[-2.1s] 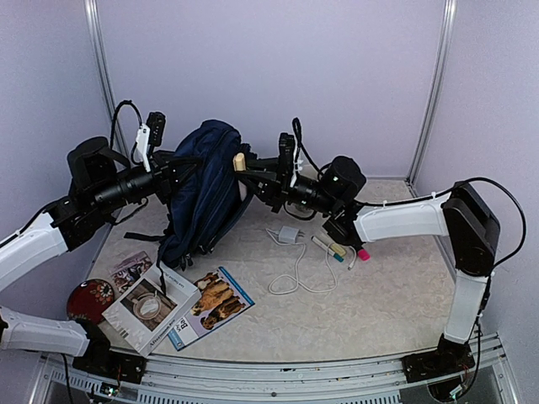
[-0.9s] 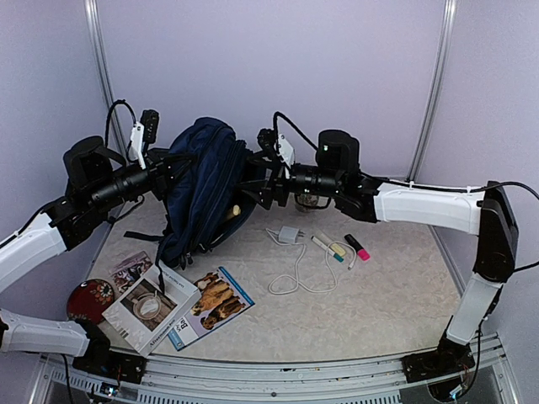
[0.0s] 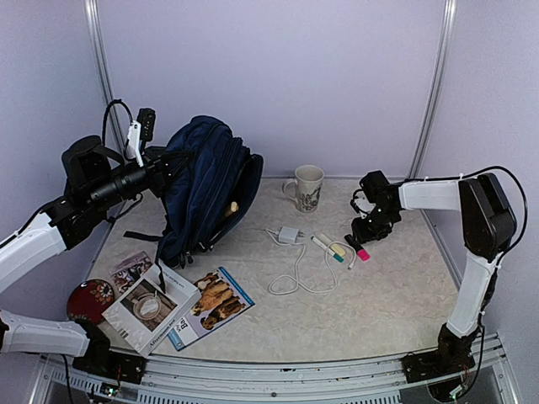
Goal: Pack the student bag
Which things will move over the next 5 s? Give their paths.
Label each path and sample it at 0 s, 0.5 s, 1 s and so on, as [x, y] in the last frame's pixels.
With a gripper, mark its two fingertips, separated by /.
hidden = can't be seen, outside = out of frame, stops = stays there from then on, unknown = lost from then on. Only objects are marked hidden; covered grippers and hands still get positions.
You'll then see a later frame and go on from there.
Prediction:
pink and black highlighter: [357, 247] [359, 247] [364, 239] [307, 174] [259, 164] [237, 174] [237, 186] [236, 190] hidden hidden hidden
robot's right gripper: [353, 241]/[366, 238] [353, 249]/[363, 246] [359, 240]/[366, 238] [317, 174]/[323, 170] [233, 162]/[236, 156] [235, 174]/[239, 169] [230, 172]/[242, 158] [231, 157]/[246, 139] [254, 144]/[273, 130] [330, 183]/[350, 177] [327, 237]/[338, 232]

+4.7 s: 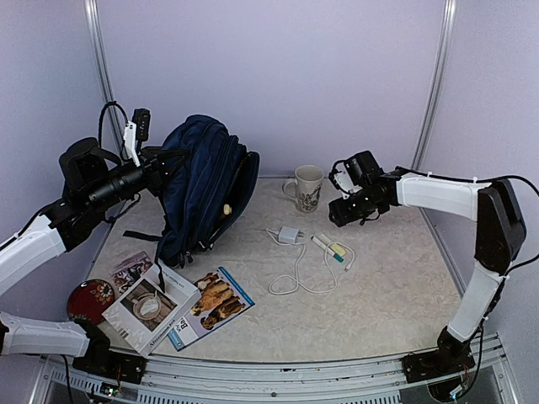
yellow highlighter: [332, 244] [332, 244] [334, 245] [342, 247] [356, 252] [337, 227] [292, 181] [250, 144] [232, 167] [241, 170] [227, 200]
robot's right gripper: [330, 218]/[347, 211] [323, 234]/[333, 229] [325, 243]/[335, 238] [335, 246]/[345, 240] [358, 252]/[370, 248] [355, 248]/[360, 246] [368, 154]/[374, 152] [240, 142]/[243, 137] [229, 162]/[233, 158] [232, 163]/[244, 151] [235, 154]/[239, 150]

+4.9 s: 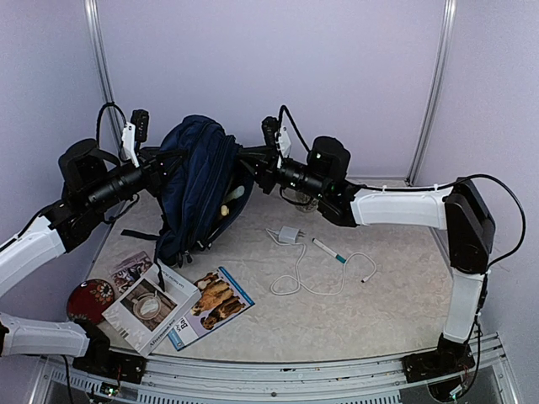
white marker with teal cap: [329, 251] [329, 251] [329, 251] [329, 251] [329, 251] [329, 244] [297, 175] [254, 155] [234, 176] [226, 199] [224, 202]
robot's right gripper: [235, 157]/[239, 153] [239, 146]/[247, 137] [306, 184]/[322, 178] [321, 249]/[335, 241] [327, 254]/[331, 251] [330, 250]/[331, 249] [303, 178]/[304, 177] [242, 155]/[243, 154] [234, 158]/[242, 151] [234, 157]/[246, 146] [262, 143]/[276, 131]

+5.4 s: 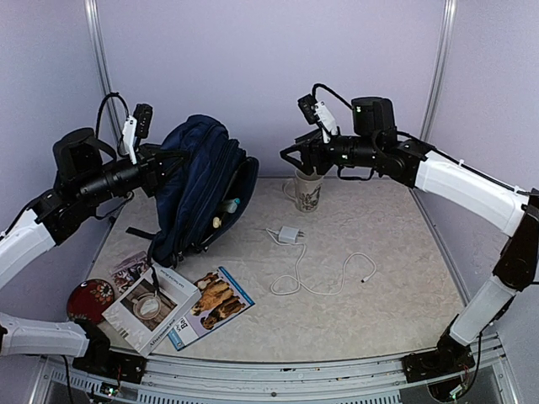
navy blue backpack: [200, 189] [219, 205] [223, 209] [214, 204] [209, 203] [207, 203] [206, 203] [205, 203] [205, 203] [206, 203] [211, 201]
pale orange highlighter: [211, 227] [229, 245] hidden hidden hidden hidden hidden hidden hidden hidden hidden
yellow highlighter: [222, 208] hidden hidden [241, 197] [238, 204] [234, 210] [233, 210] [233, 210] [233, 210] [233, 210] [241, 205]
white charger with cable: [308, 261] [308, 261] [308, 261] [308, 261] [308, 261] [308, 261] [308, 261] [308, 261] [304, 246] [301, 223] [304, 162]
book with dogs on the cover: [205, 308] [210, 320] [214, 327] stops
robot's left gripper: [185, 151]/[187, 153] [199, 146]/[200, 149] [193, 138]/[196, 140] [180, 134]/[183, 135] [171, 133]/[174, 134] [168, 134]/[171, 135] [168, 134]/[171, 135] [168, 134]/[170, 135] [167, 134]/[170, 135] [168, 134]/[170, 135] [175, 133]/[178, 135]
robot's right gripper: [282, 154]/[297, 142] [303, 153]/[318, 139] [304, 159]/[319, 144] [302, 179]/[317, 167] [279, 221]/[298, 204] [280, 242]/[295, 224] [280, 247]/[293, 229] [281, 247]/[290, 232] [284, 245]/[291, 233] [284, 189]/[294, 178] [280, 108]/[288, 97]

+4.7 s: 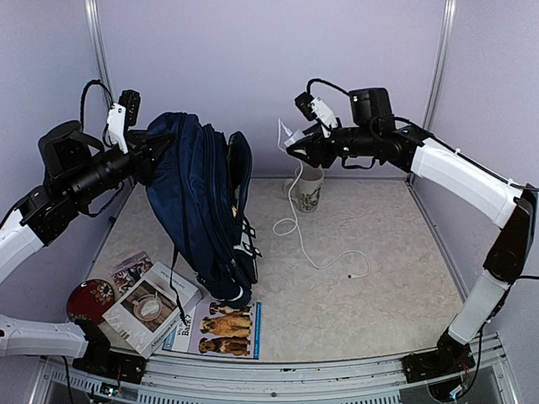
navy blue backpack: [206, 203] [214, 201] [233, 200] [262, 208] [274, 217] [268, 216] [261, 212] [254, 208] [253, 207] [252, 205] [246, 202]
pale orange highlighter: hidden [247, 214] [263, 218] [297, 233] [310, 248] [304, 248] [299, 241] [294, 234] [292, 233] [293, 230] [289, 226]
yellow highlighter: [234, 210] [245, 202] [267, 201] [303, 215] [318, 231] [312, 231] [306, 224] [300, 218] [297, 216] [297, 216] [293, 213]
white marker with teal cap: hidden [252, 193] [269, 196] [304, 209] [319, 223] [313, 223] [307, 217] [300, 212] [297, 210] [297, 210] [293, 207]
white charger with cable: [302, 195] [305, 144] [333, 116] [369, 123] [361, 156] [341, 189] [334, 206] [328, 221] [325, 224] stops
robot's left gripper: [169, 134]/[172, 135] [179, 133]/[181, 134] [207, 133]/[209, 135] [245, 148]/[248, 150] [259, 172]/[261, 174] [244, 164]/[246, 166] [231, 159]/[234, 160] [223, 154]/[226, 155] [221, 153]/[224, 154] [221, 151]/[224, 153] [220, 146]/[223, 147]
robot's right gripper: [287, 150]/[298, 139] [289, 65]/[299, 55] outside outside [340, 45]/[360, 32] [306, 143]/[318, 128] [300, 180]/[307, 164] [294, 194]/[302, 164] [296, 175]/[303, 145] [293, 184]/[297, 174] [280, 199]/[285, 193]

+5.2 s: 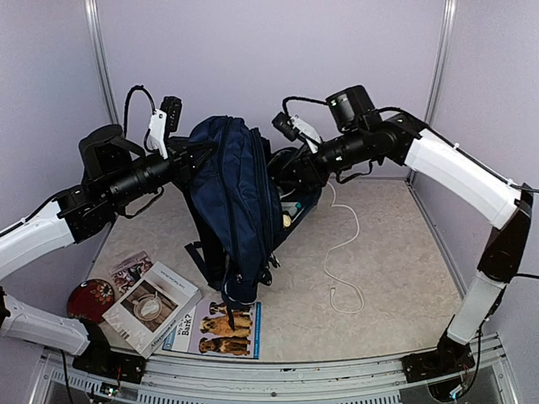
pale orange highlighter: [284, 223] [280, 217] [277, 216] stops
yellow highlighter: [288, 210] [284, 205] [281, 204] stops
white charger with cable: [320, 223] [315, 221] [313, 220] [312, 219] [306, 181] [291, 131] [273, 152] [280, 170] stops
robot's left gripper: [212, 143]/[215, 144] [207, 140]/[209, 142] [203, 139]/[205, 140] stops
robot's right gripper: [275, 183]/[282, 173] [334, 172]/[353, 163] [342, 271]/[360, 266] [349, 289]/[354, 288] [348, 231]/[348, 231] [305, 81]/[305, 81] [279, 145]/[279, 145] [275, 188]/[279, 184] [279, 154]/[295, 139] [337, 160]/[355, 155] [324, 162]/[328, 162]

